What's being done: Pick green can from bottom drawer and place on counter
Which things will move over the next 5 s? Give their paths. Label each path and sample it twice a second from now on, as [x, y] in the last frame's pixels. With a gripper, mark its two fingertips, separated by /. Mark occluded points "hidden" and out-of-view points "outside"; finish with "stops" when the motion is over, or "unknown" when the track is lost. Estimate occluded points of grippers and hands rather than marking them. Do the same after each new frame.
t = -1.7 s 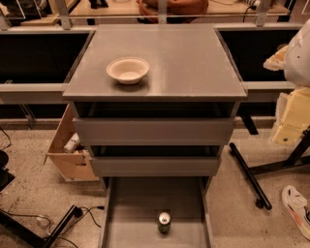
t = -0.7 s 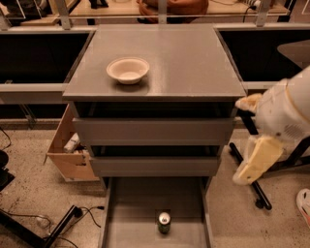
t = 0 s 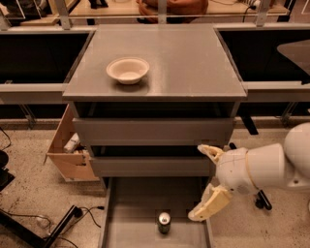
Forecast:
robot gripper with yellow fingers: [191, 217]/[199, 147] [184, 214]/[196, 149] [176, 211]/[193, 150] [171, 211]/[191, 153] [174, 213]/[191, 161] [175, 216]/[191, 168] [174, 219]/[190, 172] [173, 223]/[188, 177] [173, 227]/[186, 184] [173, 232]/[184, 191] [169, 232]/[179, 197]

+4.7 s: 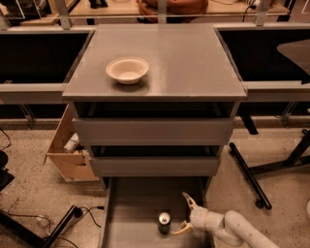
green can: [164, 222] [164, 222] [164, 222] [164, 222] [165, 221] [173, 215] [181, 209] [185, 206] [186, 200] [194, 184] [198, 178]
robot gripper with yellow fingers: [172, 233]/[184, 193] [168, 231]/[177, 199] [163, 229]/[170, 205] [159, 227]/[166, 209] [160, 225]/[168, 209] [167, 219]/[175, 203] [174, 213]/[182, 198] [178, 210]/[186, 193] [178, 204]/[188, 184] [185, 189]/[197, 168] [189, 182]/[201, 161]

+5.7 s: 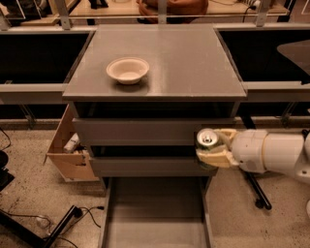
green can: [207, 149] [212, 104] [211, 74] [205, 52] [200, 30] [193, 20] [186, 10] [188, 18] [190, 30] [191, 37] [191, 38]
robot gripper with yellow fingers: [198, 154]/[211, 131] [200, 106]/[218, 86] [198, 74]/[216, 57] [193, 50]/[209, 37] [188, 26]/[202, 17] [182, 15]/[196, 8] [176, 3]/[189, 0] [179, 12]/[191, 6] [181, 24]/[192, 18] [183, 32]/[193, 27] [182, 34]/[193, 28]

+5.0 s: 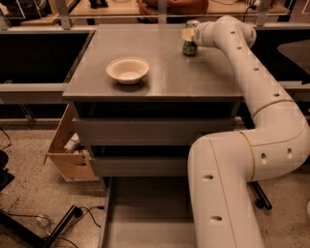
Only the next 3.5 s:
robot gripper with yellow fingers: [182, 34]/[193, 28] [182, 34]/[193, 28] [176, 37]/[195, 27] [173, 34]/[202, 23] [181, 28]/[211, 17] [196, 19]/[226, 10] outside outside

